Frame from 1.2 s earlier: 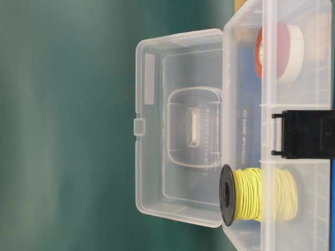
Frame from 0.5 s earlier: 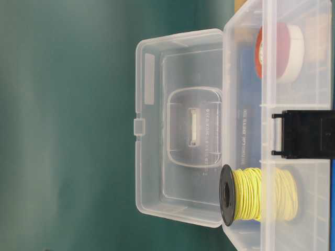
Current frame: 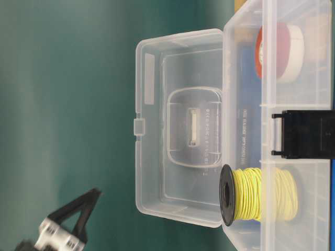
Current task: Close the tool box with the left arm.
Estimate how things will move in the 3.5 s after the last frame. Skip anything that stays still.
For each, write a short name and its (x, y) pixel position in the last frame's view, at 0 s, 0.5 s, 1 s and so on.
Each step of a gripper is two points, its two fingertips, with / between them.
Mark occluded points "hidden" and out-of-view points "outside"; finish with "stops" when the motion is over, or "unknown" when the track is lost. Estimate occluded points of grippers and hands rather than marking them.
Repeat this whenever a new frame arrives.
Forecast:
clear plastic toolbox lid: (180, 128) (180, 128) (180, 128) (171, 128) (164, 129) (188, 129) (225, 128) (225, 128)
black robot gripper: (101, 192)/(97, 189) (134, 170)/(131, 167) (156, 170)/(152, 166) (134, 175)/(130, 171) (124, 196)/(118, 187) (105, 228)/(98, 217) outside outside

